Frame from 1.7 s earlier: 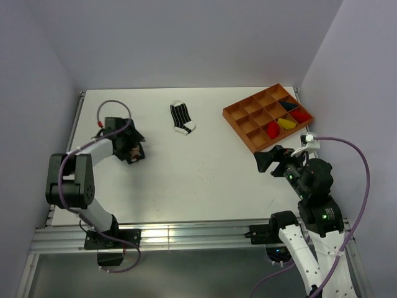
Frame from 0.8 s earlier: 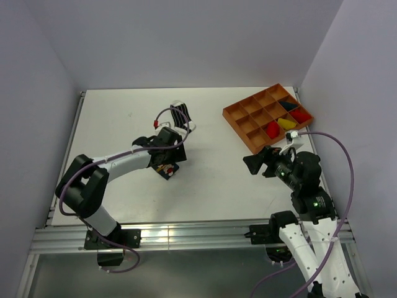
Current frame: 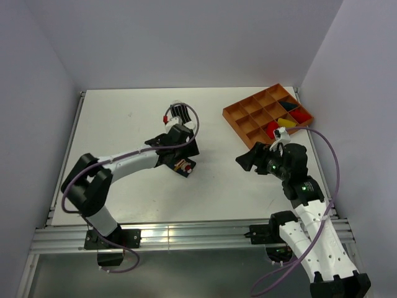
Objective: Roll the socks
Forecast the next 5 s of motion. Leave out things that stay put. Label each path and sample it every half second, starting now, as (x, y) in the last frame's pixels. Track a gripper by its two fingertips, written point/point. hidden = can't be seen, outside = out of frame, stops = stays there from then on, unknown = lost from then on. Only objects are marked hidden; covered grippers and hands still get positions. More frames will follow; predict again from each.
robot's left gripper: (179, 155)/(197, 151) (179, 156)/(195, 160) (186, 162)/(197, 169) (185, 169)/(194, 174) (190, 170)/(192, 172) (195, 172)/(195, 172) stops
robot's right gripper: (237, 158)/(250, 160) (226, 157)/(238, 160) (224, 159)/(236, 163) (223, 160)/(234, 164) (221, 161)/(233, 165) (214, 158)/(226, 162) (207, 162)/(217, 167) (202, 162)/(206, 164) (198, 163)/(198, 163) (194, 163)/(195, 163) (197, 161)/(200, 162)

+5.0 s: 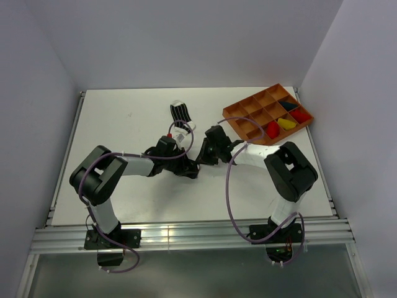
robot's left gripper: (196, 172)/(196, 172) (196, 172)/(196, 172) (195, 171)/(196, 171) (186, 170)/(194, 169) (185, 170)/(192, 171) (188, 172)/(191, 172) (186, 171)/(186, 171) (186, 171)/(186, 171) (185, 173)/(185, 173) (185, 173)/(185, 173) (179, 172)/(184, 169)
robot's right gripper: (197, 161)/(200, 162) (194, 160)/(197, 161) (194, 162)/(194, 162) (193, 162)/(193, 162) (192, 162)/(192, 162) (191, 162)/(191, 162) (194, 164)/(197, 166) (192, 163)/(197, 166) (188, 162)/(192, 166) (187, 164)/(188, 165) (191, 163)/(191, 163)

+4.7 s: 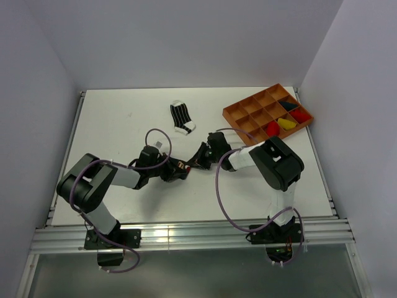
robot's left gripper: (185, 173)/(185, 173) (181, 168)/(188, 167) (188, 172)/(195, 174) (190, 170)/(196, 172) (190, 170)/(196, 172) (188, 169)/(194, 171) (189, 169)/(190, 169) (189, 169)/(189, 169) (190, 167)/(190, 167) (192, 169)/(192, 169) (194, 169)/(194, 169)
robot's right gripper: (187, 165)/(187, 165) (192, 163)/(192, 163) (194, 164)/(194, 164) (193, 164)/(193, 164) (193, 164)/(193, 164) (193, 164)/(193, 164) (194, 164)/(194, 164) (196, 159)/(202, 163) (198, 159)/(205, 164) (192, 159)/(199, 164) (195, 162)/(196, 163)

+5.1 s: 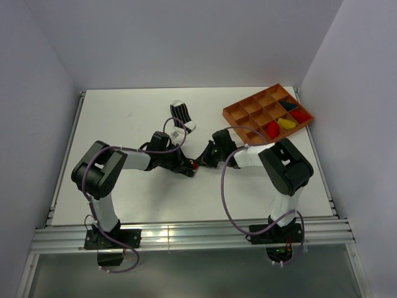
robot's left gripper: (194, 169)/(194, 169) (186, 168)/(193, 167) (188, 168)/(196, 171) (189, 172)/(196, 175) (192, 169)/(199, 172) (191, 169)/(197, 172) (193, 169)/(193, 169) (184, 165)/(184, 165) (187, 168)/(187, 168) (189, 168)/(189, 168) (183, 170)/(192, 168)

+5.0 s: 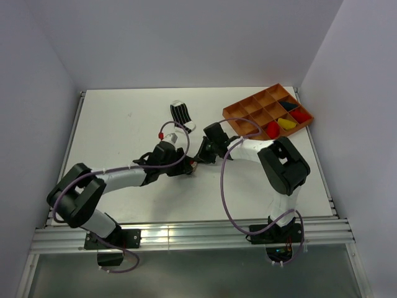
robot's left gripper: (183, 170)/(192, 168) (187, 167)/(197, 170) (189, 167)/(198, 171) (192, 166)/(196, 168) (193, 167)/(193, 168) (187, 166)/(187, 166) (183, 170)/(183, 170) (183, 171)/(183, 171) (178, 172)/(184, 168) (171, 170)/(180, 167) (173, 163)/(182, 161)
robot's right gripper: (195, 160)/(196, 161) (196, 161)/(197, 161) (196, 161)/(197, 161) (197, 161)/(198, 161) (194, 160)/(199, 162) (191, 155)/(200, 160) (187, 157)/(195, 162) (185, 161)/(187, 162) (188, 161)/(188, 161) (192, 160)/(192, 160) (193, 160)/(193, 160)

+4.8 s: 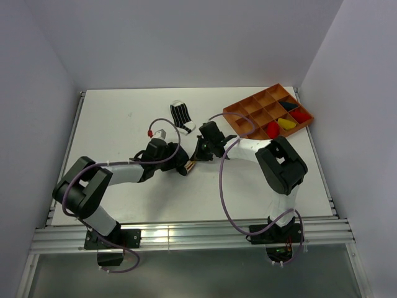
robot's left gripper: (175, 163)/(184, 161) (172, 164)/(183, 164) (185, 167)/(197, 172) (185, 169)/(193, 172) (190, 168)/(190, 168) (186, 164)/(186, 164) (187, 166)/(187, 166) (188, 167)/(189, 166) (180, 170)/(189, 168) (185, 167)/(196, 169) (186, 169)/(195, 172)

